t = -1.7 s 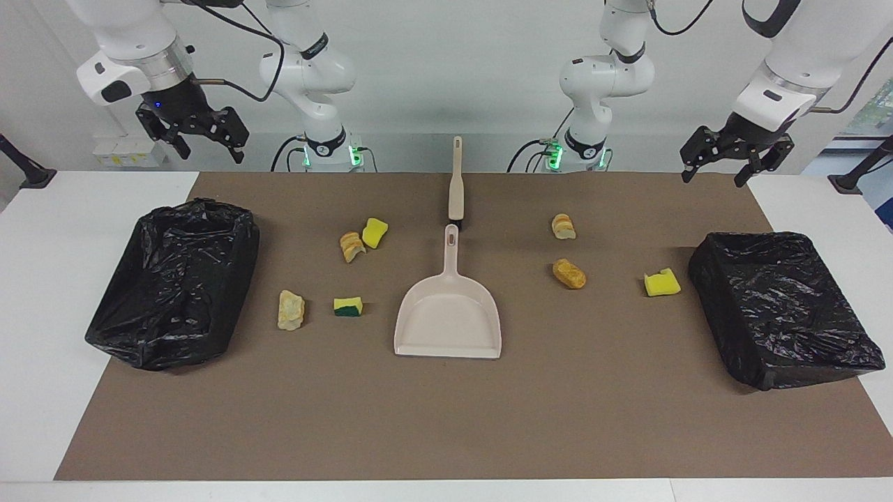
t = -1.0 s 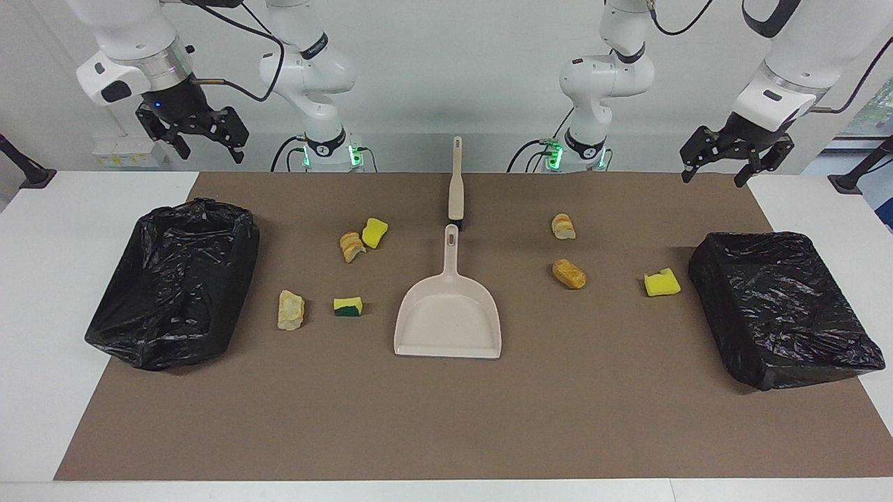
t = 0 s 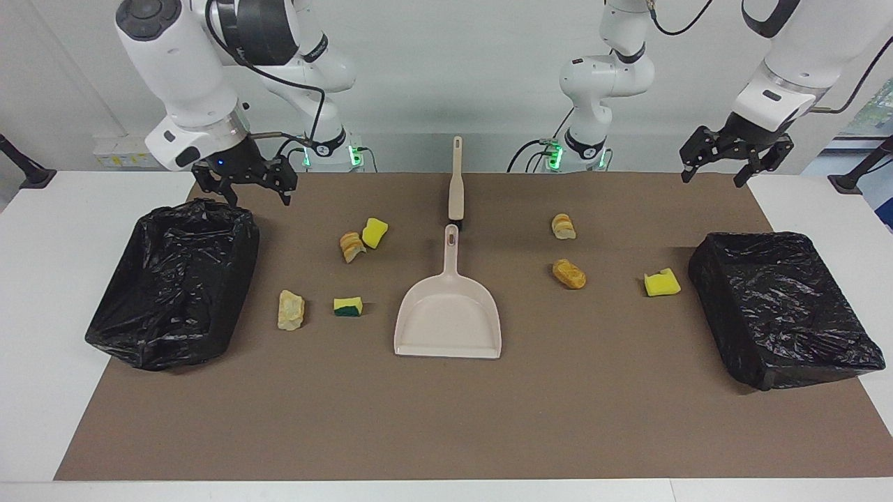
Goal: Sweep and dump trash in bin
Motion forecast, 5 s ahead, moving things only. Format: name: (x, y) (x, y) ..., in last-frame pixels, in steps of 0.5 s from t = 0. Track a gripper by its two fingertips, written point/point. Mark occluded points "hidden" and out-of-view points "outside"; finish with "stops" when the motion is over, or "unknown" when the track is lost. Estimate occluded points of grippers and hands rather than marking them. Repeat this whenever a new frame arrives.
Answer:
beige dustpan: (448, 307) (448, 307) (448, 307) (448, 307) (448, 307) (446, 306) (433, 309) (393, 325) (366, 328) (369, 311) (378, 294)
robot's left gripper: (688, 179)/(737, 183) (684, 178)/(733, 181) (674, 176)/(724, 180) (663, 177)/(711, 182) (621, 172)/(667, 179) (588, 171)/(631, 180) (582, 175)/(625, 184) (537, 171)/(577, 179) (468, 167)/(503, 173) (438, 159)/(470, 164) (438, 159)/(467, 164)
robot's right gripper: (235, 201)/(284, 200) (309, 236)/(355, 235) (383, 249)/(427, 252) (428, 258)/(468, 263) (437, 260)/(474, 264) (436, 250)/(458, 252) (426, 250)/(439, 251) (354, 262)/(369, 260) (304, 277)/(317, 270) (301, 270)/(311, 260) (313, 264)/(319, 253)

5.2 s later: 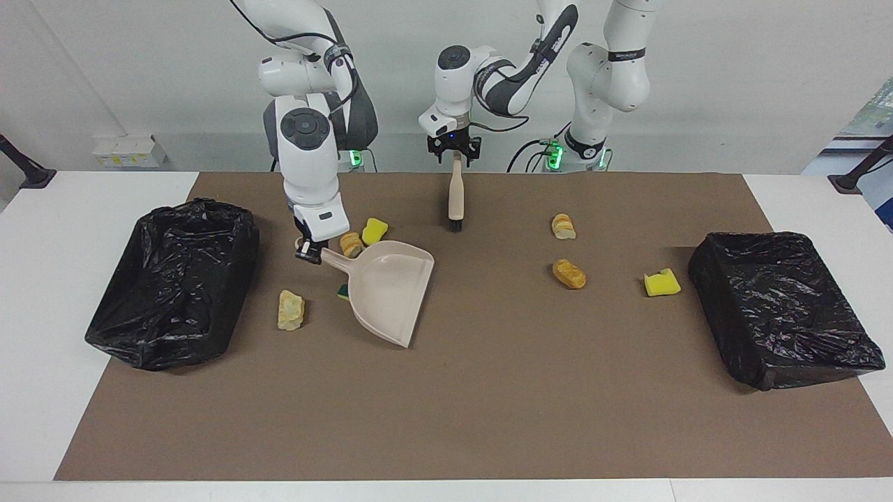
beige dustpan: (381, 289) (387, 285) (394, 281) (420, 271) (451, 262) (457, 264) (456, 264) (456, 264) (457, 262) (457, 259) (461, 253)
beige hand brush: (456, 185) (464, 193) (506, 217) (610, 255) (686, 283) (662, 282) (616, 275) (597, 266) (598, 255) (581, 251) (569, 263)
yellow sponge: (661, 283) (661, 283) (661, 283) (661, 283) (660, 283) (648, 281) (606, 274) (583, 266) (580, 255) (562, 251) (545, 262)
robot's left gripper: (442, 164)/(463, 167) (459, 172)/(468, 173) (515, 193)/(525, 193) (610, 225)/(621, 223) (663, 247)/(674, 246) (646, 243)/(657, 242) (600, 237)/(611, 236) (578, 230)/(588, 228) (585, 207)/(596, 205) (564, 211)/(575, 210) (550, 233)/(560, 233)
robot's right gripper: (322, 261)/(327, 250) (326, 260)/(331, 249) (331, 260)/(336, 248) (363, 253)/(365, 242) (395, 253)/(396, 242) (402, 254)/(402, 243) (402, 254)/(402, 243) (401, 254)/(402, 243) (401, 254)/(402, 243) (402, 251)/(402, 241) (407, 244)/(407, 234)

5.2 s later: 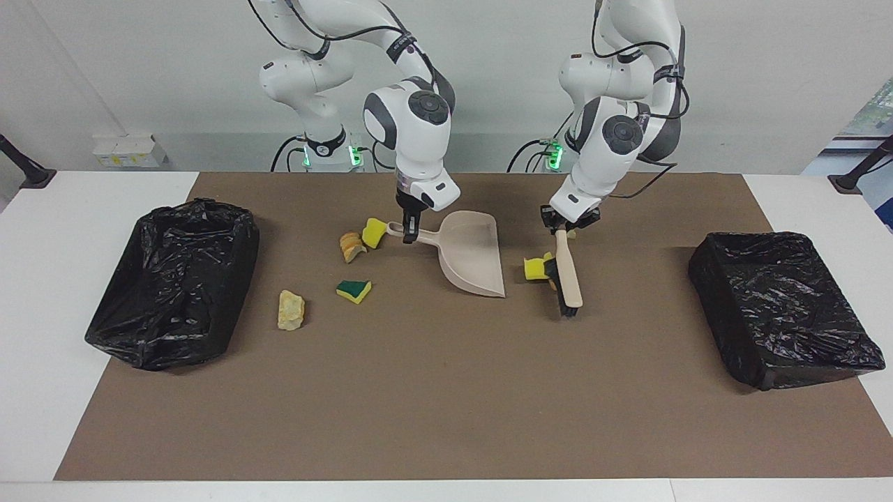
beige hand brush: (567, 269) (583, 247) (586, 238) (588, 227) (589, 219) (587, 219) (570, 228) (523, 229) (526, 216) (539, 208) (559, 212)
yellow sponge: (539, 268) (559, 249) (567, 248) (570, 248) (571, 248) (570, 248) (552, 251) (473, 261) (477, 257) stops
striped croissant piece: (562, 226) (562, 227) (562, 227) (562, 226) (562, 226) (562, 226) (558, 225) (539, 222) stops
robot's left gripper: (553, 233)/(563, 233) (560, 220)/(570, 218) (565, 212)/(575, 210) (566, 191)/(576, 189) (561, 177)/(570, 173) (557, 192)/(565, 188) (545, 204)/(554, 202) (504, 197)/(513, 197) (503, 175)/(512, 174) (534, 177)/(542, 173) (530, 186)/(538, 182)

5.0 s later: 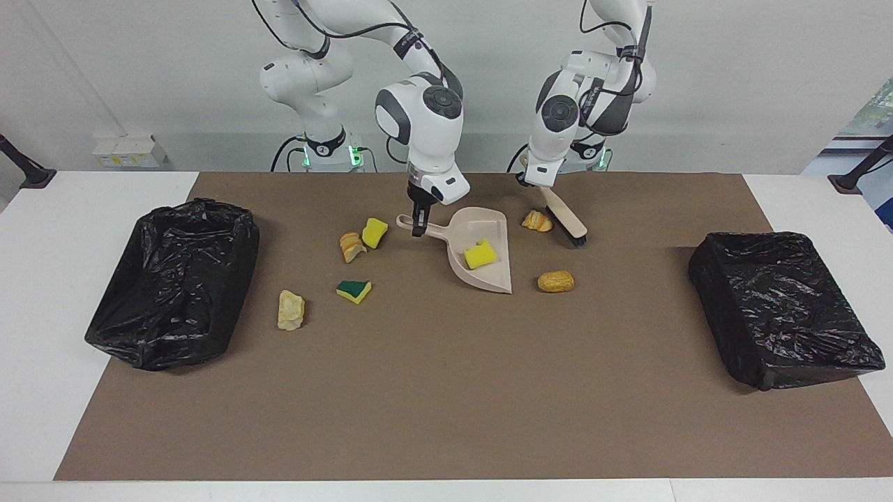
beige dustpan: (472, 247) (472, 247) (472, 247) (472, 247) (472, 247) (472, 247) (471, 247) (464, 248) (449, 245) stops
beige hand brush: (560, 212) (545, 222) (512, 223) (510, 217) (543, 243) (572, 275) (514, 252) (490, 236) (512, 242) (562, 252) (597, 267)
yellow sponge: (480, 254) (480, 254) (480, 254) (480, 254) (480, 254) (479, 253) (463, 247) (456, 243) (443, 240) stops
golden bread roll: (555, 282) (555, 282) (555, 282) (555, 282) (552, 281) (546, 279) (488, 258) (468, 255) (486, 264) (533, 279) (551, 280)
striped croissant piece: (537, 220) (526, 227) (504, 230) (495, 228) (497, 229) (498, 229) (498, 229) (480, 226) (467, 221) stops
robot's left gripper: (529, 187)/(537, 183) (504, 204)/(512, 200) (471, 192)/(480, 191) (516, 192)/(526, 191) (585, 227)/(596, 228) (566, 240)/(576, 242) (513, 218)/(522, 220) (490, 205)/(500, 207) (496, 209)/(507, 210) (538, 215)/(549, 214) (577, 236)/(587, 235)
robot's right gripper: (417, 236)/(418, 226) (417, 236)/(418, 226) (417, 236)/(418, 226) (417, 236)/(418, 226) (417, 236)/(418, 226) (417, 236)/(418, 226) (416, 236)/(417, 226) (409, 240)/(410, 230) (390, 243)/(390, 232) (384, 247)/(384, 237) (393, 245)/(393, 234)

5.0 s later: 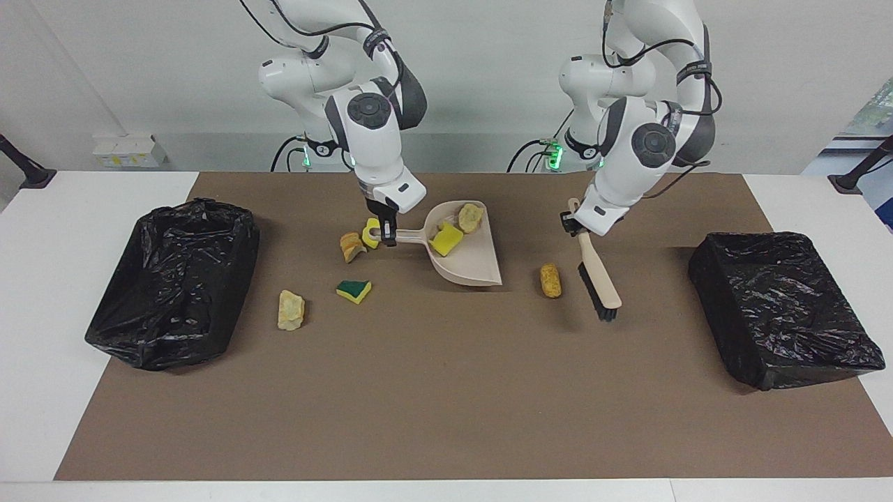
beige dustpan: (455, 243) (459, 248) (457, 248) (456, 249) (453, 250) (445, 254) (446, 249) (433, 239) (389, 229) (289, 227) (198, 229)
beige hand brush: (596, 266) (608, 276) (560, 269) (502, 244) (491, 236) (515, 244) (525, 250) (530, 252) (525, 246) (508, 224) (496, 208)
yellow sponge: (446, 238) (452, 243) (450, 244) (449, 243) (444, 242) (437, 245) (438, 241) (426, 232) (383, 222) (284, 218) (196, 217)
golden bread roll: (551, 280) (554, 280) (537, 276) (480, 257) (461, 262) (473, 271) (472, 266) (460, 256) (415, 248) (309, 249) (213, 253)
striped croissant piece: (470, 218) (478, 224) (476, 226) (473, 226) (468, 228) (458, 230) (459, 224) (450, 213) (411, 203) (318, 202) (235, 205)
robot's left gripper: (572, 234)/(582, 233) (587, 245)/(597, 245) (559, 238)/(569, 239) (494, 208)/(503, 210) (486, 202)/(496, 203) (507, 212)/(517, 211) (514, 215)/(523, 214) (515, 216)/(525, 215) (512, 212)/(521, 211) (492, 182)/(501, 182) (485, 177)/(495, 177)
robot's right gripper: (391, 246)/(391, 235) (400, 246)/(401, 235) (398, 245)/(399, 234) (397, 245)/(398, 234) (396, 249)/(396, 238) (384, 256)/(383, 246) (386, 253)/(385, 243) (354, 241)/(354, 230) (286, 234)/(289, 222) (183, 231)/(189, 218) (90, 206)/(98, 195)

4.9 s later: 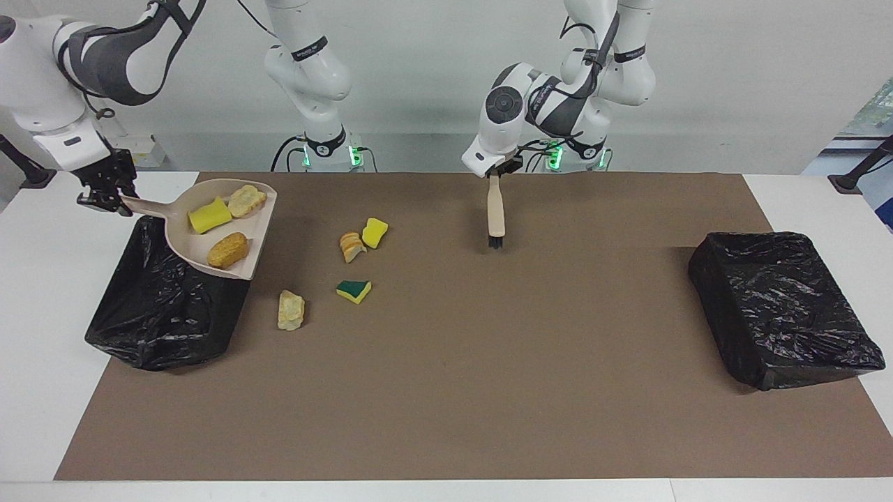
beige dustpan: (214, 226) (150, 240) (121, 246) (127, 236) (161, 241) (265, 263) (316, 297) (345, 315) (413, 330) (463, 322) (487, 314)
beige hand brush: (495, 208) (498, 208) (492, 204) (487, 200) (483, 196) (479, 193) (479, 188) (479, 188) (479, 188) (479, 188) hidden
yellow sponge: (209, 215) (153, 226) (183, 260) (195, 274) stops
golden bread roll: (227, 250) (168, 264) (189, 304) (199, 305) stops
striped croissant piece: (247, 201) (195, 216) (219, 239) (223, 235) (223, 234) (223, 234) hidden hidden (223, 234) stops
robot's left gripper: (486, 177)/(496, 177) (485, 178)/(495, 177) (479, 176)/(488, 175) (475, 172)/(485, 171) (467, 170)/(476, 169) (466, 168)/(476, 167) (458, 176)/(490, 175) (499, 201)/(535, 202) (557, 212)/(599, 215) (586, 217)/(633, 218) (620, 205)/(668, 205)
robot's right gripper: (113, 210)/(120, 198) (31, 214)/(42, 203) (21, 211)/(30, 198) (27, 200)/(37, 187) (111, 232)/(118, 220) (202, 259)/(208, 246) (249, 272)/(258, 260) (294, 272)/(306, 263) (367, 272)/(380, 266) (442, 258)/(455, 256) (475, 249)/(488, 248)

